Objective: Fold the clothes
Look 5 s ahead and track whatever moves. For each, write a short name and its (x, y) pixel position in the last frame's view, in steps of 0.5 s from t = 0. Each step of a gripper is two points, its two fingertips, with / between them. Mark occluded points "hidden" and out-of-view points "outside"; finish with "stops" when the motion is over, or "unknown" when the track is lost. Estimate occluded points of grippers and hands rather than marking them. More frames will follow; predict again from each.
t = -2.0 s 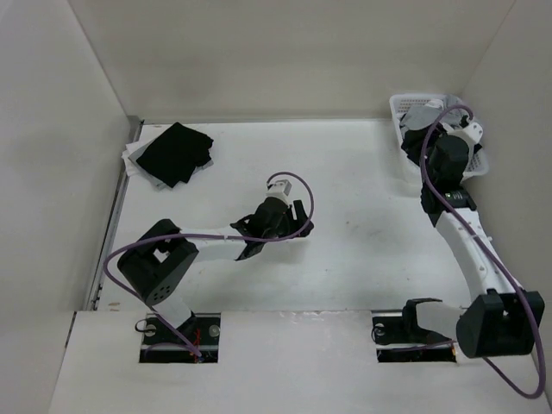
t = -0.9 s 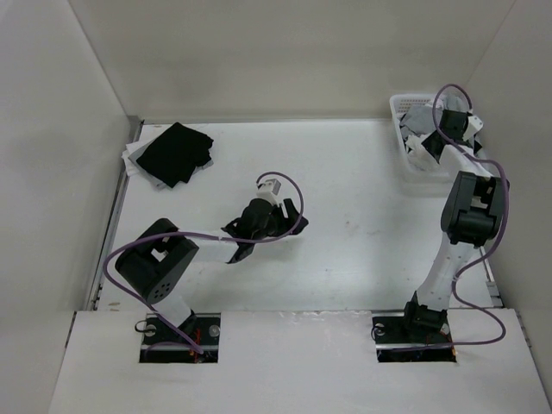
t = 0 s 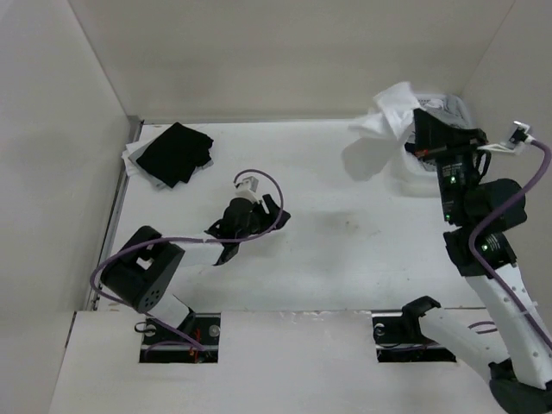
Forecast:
white tank top: (392, 114) (314, 193) (295, 211) (296, 210) (296, 210) (296, 209) (296, 208) (296, 207) (296, 211) (294, 217) (294, 219)
gray garment: (442, 122) (439, 132) stops
robot's left gripper: (275, 216)/(288, 214) (226, 204)/(237, 196) (233, 229)/(245, 224) (217, 231)/(229, 224) (221, 241)/(233, 234) (224, 244)/(236, 238) (245, 257)/(257, 255) (250, 264)/(264, 261) (249, 263)/(261, 257) (259, 263)/(269, 257) (263, 265)/(269, 261)
robot's right gripper: (409, 110)/(409, 110) (307, 160)/(307, 160) (308, 176)/(308, 176) (267, 257)/(272, 256) (267, 261)/(271, 260) (265, 265)/(266, 265) (275, 237)/(275, 237) (282, 240)/(282, 240) (270, 262)/(270, 262) (263, 273)/(264, 272) (282, 273)/(283, 273)

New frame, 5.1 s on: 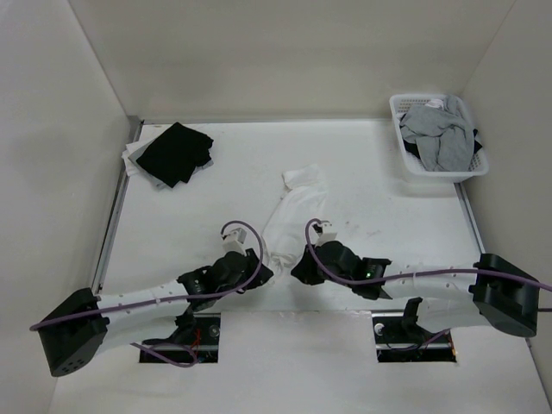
white tank top: (294, 219) (294, 219) (294, 219) (295, 214) (295, 210) (296, 208) (295, 207) (287, 203) (280, 225) (283, 262) (268, 241)
robot's left gripper: (266, 273)/(272, 272) (263, 272)/(269, 272) (269, 275)/(272, 275) (261, 230)/(263, 229) (258, 224)/(260, 223) (259, 220)/(261, 219) (258, 218)/(259, 217) (247, 185)/(248, 184) (270, 152)/(272, 153) (269, 125)/(271, 125) (257, 161)/(269, 157)
robot's right gripper: (292, 271)/(292, 271) (298, 271)/(298, 271) (298, 265)/(303, 265) (285, 276)/(291, 276) (261, 263)/(272, 264) (265, 241)/(274, 243) (266, 238)/(266, 238) (276, 228)/(276, 228) (298, 239)/(308, 236) (292, 251)/(293, 251) (294, 247)/(294, 247)

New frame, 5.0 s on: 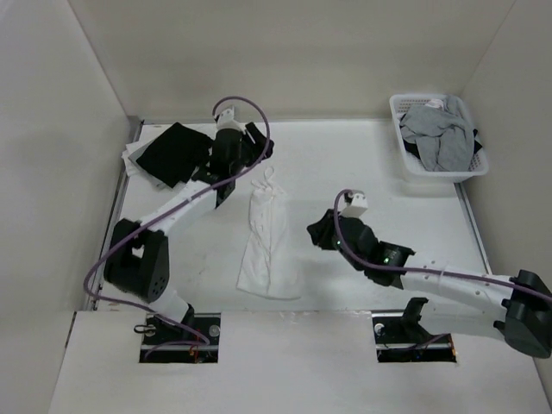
white tank top: (268, 241) (268, 241) (268, 241) (268, 241) (268, 241) (268, 241) (275, 245) (285, 250) (285, 241) (289, 197) (290, 205)
robot's left gripper: (259, 147)/(272, 142) (230, 238)/(239, 236) (228, 267)/(240, 263) (229, 270)/(240, 265) (229, 272)/(240, 268) (233, 273)/(242, 270) (235, 277)/(244, 275) (238, 283)/(242, 282) (236, 225)/(238, 224) (174, 143)/(175, 142) (211, 139)/(213, 138)
robot's right gripper: (308, 227)/(312, 228) (261, 300)/(269, 296) (264, 295)/(271, 293) (270, 288)/(275, 286) (266, 288)/(270, 286) (274, 281)/(274, 281) (316, 271)/(316, 271) (336, 267)/(336, 267) (342, 229)/(342, 229) (395, 165)/(395, 165) (357, 132)/(357, 132)

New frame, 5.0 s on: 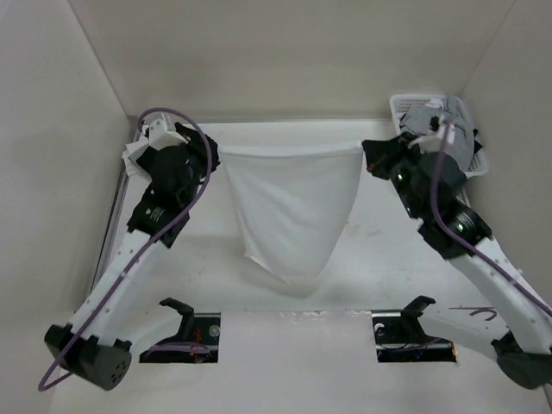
white tank top: (291, 207) (278, 156) (277, 189) (277, 239) (279, 229) (280, 219) (280, 219) (280, 219) (280, 219) (278, 220) (275, 220)
robot's left gripper: (213, 143)/(215, 142) (203, 96)/(204, 94) (214, 225)/(215, 224) (224, 250)/(225, 249) (216, 194)/(218, 193) (222, 172)/(228, 166) (217, 232)/(225, 226) (225, 240)/(230, 236) (224, 237)/(226, 235) (224, 231)/(226, 230) (222, 227)/(224, 226)
robot's right gripper: (363, 140)/(363, 140) (355, 89)/(355, 89) (338, 237)/(338, 237) (328, 284)/(328, 284) (337, 200)/(337, 200) (332, 183)/(337, 185) (337, 233)/(338, 233) (332, 249)/(338, 252) (327, 251)/(331, 252) (331, 245)/(331, 245) (327, 253)/(334, 255)

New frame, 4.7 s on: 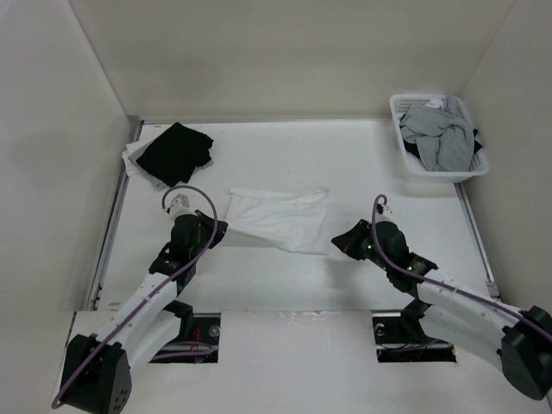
white tank top: (278, 220) (274, 221) (274, 229) (275, 242) (277, 256) (279, 236) (279, 216) (278, 223) (278, 226) (283, 228) (294, 233)
robot's left gripper: (224, 224)/(225, 223) (221, 228)/(222, 227) (218, 231)/(220, 230) (208, 207)/(209, 206) (203, 214)/(204, 213) (228, 197)/(230, 196) (228, 181)/(229, 180) (216, 211)/(218, 210) (207, 227)/(211, 222) (239, 209)/(243, 205) (240, 231)/(244, 228)
robot's right gripper: (332, 239)/(332, 239) (324, 257)/(332, 260) (323, 252)/(323, 252) (332, 238)/(332, 238) (351, 245)/(351, 245) (342, 214)/(342, 214) (339, 195)/(339, 195) (328, 242)/(328, 242) (325, 242)/(335, 245) (321, 237)/(322, 237) (340, 232)/(340, 232)

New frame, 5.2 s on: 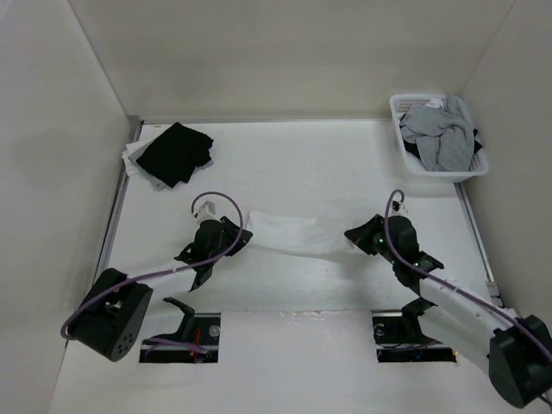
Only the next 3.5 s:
white tank top: (298, 235) (289, 233) (283, 234) (280, 234) stops
robot's left gripper: (247, 236)/(251, 233) (252, 235)/(257, 232) (242, 230)/(246, 226) (254, 234)/(259, 232) (260, 235)/(265, 232) (257, 234)/(262, 232) (222, 221)/(232, 216) (202, 230)/(213, 222)
robot's right gripper: (346, 232)/(346, 232) (330, 220)/(330, 220) (270, 218)/(272, 218) (277, 217)/(277, 217) (263, 214)/(263, 214) (264, 208)/(264, 208) (295, 175)/(303, 177) (335, 187)/(344, 192)

